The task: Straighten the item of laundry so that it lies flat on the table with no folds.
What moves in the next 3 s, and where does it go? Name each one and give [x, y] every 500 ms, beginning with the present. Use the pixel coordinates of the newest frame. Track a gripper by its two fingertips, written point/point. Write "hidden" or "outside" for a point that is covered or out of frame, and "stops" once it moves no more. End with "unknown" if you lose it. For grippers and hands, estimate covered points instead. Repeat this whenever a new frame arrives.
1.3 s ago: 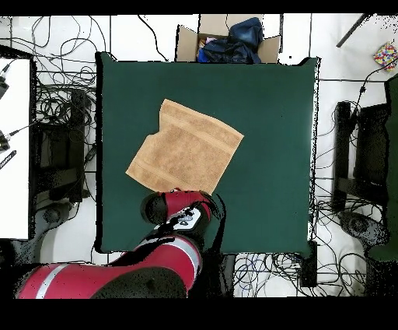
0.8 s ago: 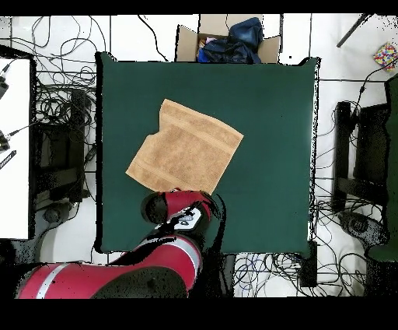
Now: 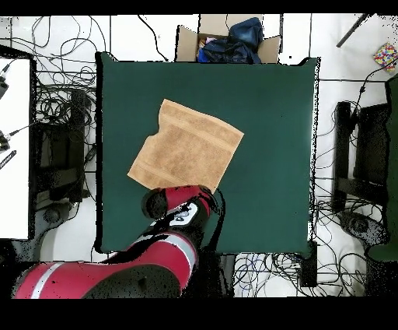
tan towel: [186, 154] [193, 158] [197, 161] stops
gripper: [193, 201]/[193, 201] [214, 202]/[214, 202] [228, 206]/[228, 206] [231, 205]/[231, 205] [225, 192]/[225, 192] [203, 170]/[203, 170] [198, 153]/[198, 153]

